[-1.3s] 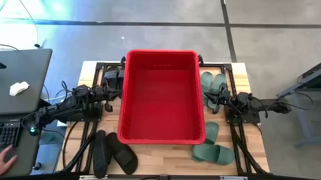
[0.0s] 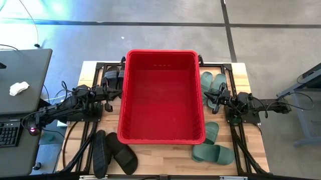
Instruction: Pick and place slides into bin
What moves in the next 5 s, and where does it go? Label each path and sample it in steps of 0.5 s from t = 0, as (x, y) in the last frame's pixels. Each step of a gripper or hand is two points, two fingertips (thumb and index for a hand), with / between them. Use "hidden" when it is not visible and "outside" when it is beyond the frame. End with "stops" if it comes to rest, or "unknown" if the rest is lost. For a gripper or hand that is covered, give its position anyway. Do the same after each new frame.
robot's left gripper: (124, 92)/(124, 92) (120, 88)/(120, 88) (109, 83)/(109, 83) (109, 84)/(109, 84) (110, 84)/(110, 84) (110, 85)/(110, 85) (111, 86)/(111, 86) (112, 87)/(112, 87) (113, 87)/(113, 87) stops
robot's right gripper: (204, 93)/(204, 93) (206, 88)/(206, 88) (223, 76)/(223, 76) (240, 73)/(240, 73) (215, 87)/(216, 87) (220, 113)/(220, 112) (220, 113)/(224, 110) (218, 107)/(221, 104) (216, 108)/(219, 105) (214, 105)/(218, 102) (216, 104)/(220, 101)

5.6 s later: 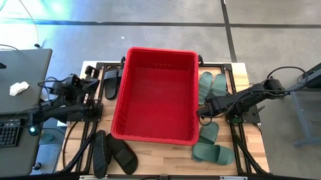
robot's left gripper: (103, 80)/(103, 80) (123, 83)/(123, 83) (126, 87)/(126, 87) (133, 85)/(133, 85) (135, 84)/(135, 84) (136, 84)/(136, 84) (140, 84)/(140, 84) (140, 87)/(140, 87) stops
robot's right gripper: (217, 105)/(220, 102) (218, 107)/(221, 104) (218, 108)/(221, 105) (217, 108)/(221, 105) (218, 109)/(221, 107) (216, 108)/(221, 107) (211, 92)/(215, 93) (214, 88)/(218, 88) (215, 90)/(219, 88) stops

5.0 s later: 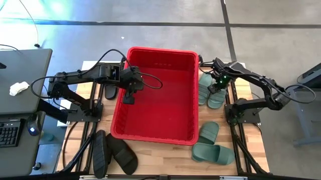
green slide sandal: (217, 91) (217, 93) (216, 94) (216, 95) (216, 96) (215, 99) (214, 101) (214, 102) (221, 96) (223, 82) (218, 68)
robot's left gripper: (140, 89)/(140, 89) (141, 89)/(141, 89) (141, 89)/(140, 89) (140, 89)/(140, 89) (140, 89)/(140, 89) (141, 90)/(141, 90) (141, 90)/(141, 90) (141, 90)/(141, 90) (141, 90)/(141, 90) (145, 93)/(145, 93) (153, 95)/(153, 95)
robot's right gripper: (214, 91)/(218, 89) (215, 92)/(218, 90) (213, 94)/(216, 93) (213, 95)/(216, 93) (212, 94)/(215, 92) (211, 96)/(214, 94) (211, 102)/(213, 102) (213, 102)/(213, 102) (218, 94)/(218, 94) (224, 80)/(224, 80) (224, 65)/(224, 65)

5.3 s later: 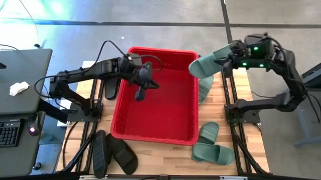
green slide sandal: (211, 62) (195, 69) (185, 75) (182, 75) (180, 75) (178, 75) (173, 80) (166, 86) (162, 90) stops
robot's left gripper: (160, 87)/(159, 88) (162, 87)/(159, 92) (162, 81)/(159, 84) (166, 85)/(162, 87) (170, 85)/(166, 87) (167, 82)/(166, 83) (153, 87)/(152, 87) (147, 95)/(146, 95) (151, 86)/(151, 86) (152, 88)/(152, 88) (153, 88)/(152, 89)
robot's right gripper: (213, 61)/(213, 61) (196, 68)/(196, 68) (186, 71)/(186, 71) (182, 72)/(182, 72) (181, 72)/(181, 72) (181, 73)/(181, 73) (182, 75)/(184, 73) (186, 72)/(188, 69) (182, 70)/(184, 67) (180, 71)/(181, 68) (185, 72)/(186, 69)

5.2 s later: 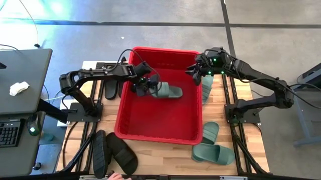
red plastic bin: (161, 96) (159, 96) (156, 97) (154, 100) stops
green slide sandal: (164, 91) (162, 91) (160, 92) (159, 94) stops
human hand: (130, 179)/(121, 175) (122, 179)/(116, 176) outside outside outside outside outside outside outside outside outside
robot's left gripper: (153, 87)/(151, 87) (153, 85)/(149, 86) (151, 87)/(144, 88) (148, 87)/(141, 88) (147, 88)/(140, 88) (147, 87)/(139, 86) (146, 85)/(139, 83) (158, 80)/(151, 82) (169, 90)/(164, 97) (167, 98)/(160, 105) (167, 99)/(160, 105)
robot's right gripper: (185, 72)/(186, 69) (185, 71)/(186, 68) (184, 72)/(186, 69) (184, 73)/(186, 70) (185, 76)/(186, 73) (185, 77)/(186, 74) (185, 78)/(186, 75) (186, 78)/(186, 75) (203, 77)/(205, 75) (208, 83)/(211, 83) (205, 86)/(208, 86)

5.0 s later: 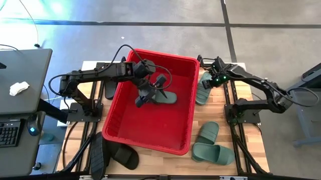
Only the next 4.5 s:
green slide sandal: (204, 89) (204, 89) (203, 90) (202, 92) (202, 92) (204, 90) (211, 79) (218, 69) (208, 61) (185, 58)
robot's left gripper: (167, 99)/(160, 105) (166, 99)/(160, 105) (166, 99)/(160, 105) (166, 99)/(160, 105) (166, 99)/(160, 105) (166, 98)/(160, 105) (167, 98)/(160, 105) (167, 89)/(162, 96) (165, 82)/(160, 90) (159, 84)/(154, 92)
robot's right gripper: (205, 86)/(208, 86) (206, 85)/(208, 84) (204, 89)/(206, 88) (203, 91)/(204, 90) (203, 91)/(203, 91) (205, 90)/(205, 90) (213, 81)/(213, 81) (220, 66)/(220, 66) (211, 58)/(211, 58) (188, 57)/(188, 57)

